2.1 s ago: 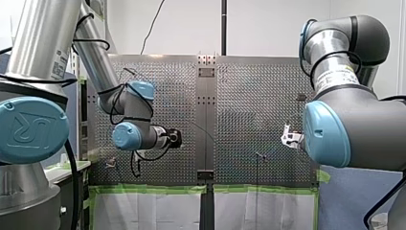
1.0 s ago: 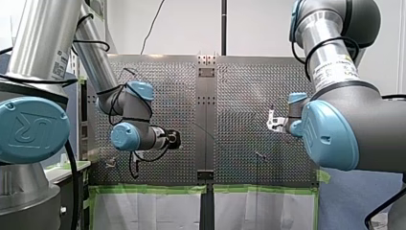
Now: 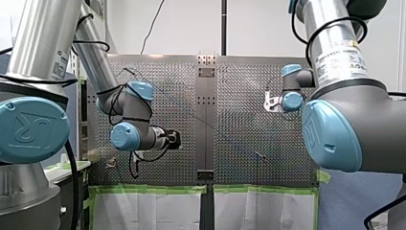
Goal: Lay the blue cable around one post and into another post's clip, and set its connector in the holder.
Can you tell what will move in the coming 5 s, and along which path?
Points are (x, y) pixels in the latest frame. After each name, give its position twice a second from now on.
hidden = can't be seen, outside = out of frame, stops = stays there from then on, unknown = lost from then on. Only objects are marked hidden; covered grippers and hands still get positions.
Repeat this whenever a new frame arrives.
blue cable: (213, 130) (214, 132) (216, 132) (217, 133) (219, 133) stops
robot's right gripper: (285, 107) (288, 97) (294, 91) (301, 90) (306, 91) (307, 94) (309, 94) (305, 97) stops

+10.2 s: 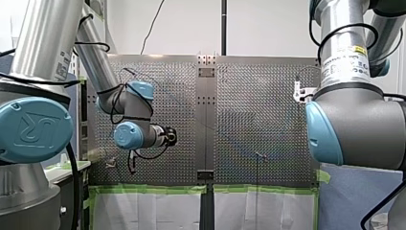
robot's right gripper: (304, 97) (305, 97) (306, 97) (307, 97) (309, 97) (313, 97) (319, 100) (327, 99) (322, 97) (306, 101) (286, 102)

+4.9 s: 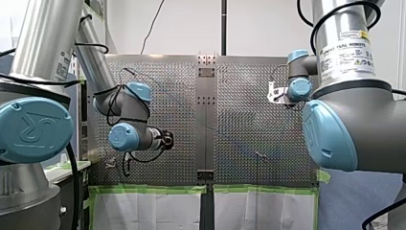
robot's left gripper: (172, 141) (169, 133) (165, 130) (162, 131) (156, 131) stops
robot's right gripper: (289, 101) (274, 106) (256, 114) (240, 117) (227, 118) (216, 124) (225, 125) (223, 128) (224, 132) stops

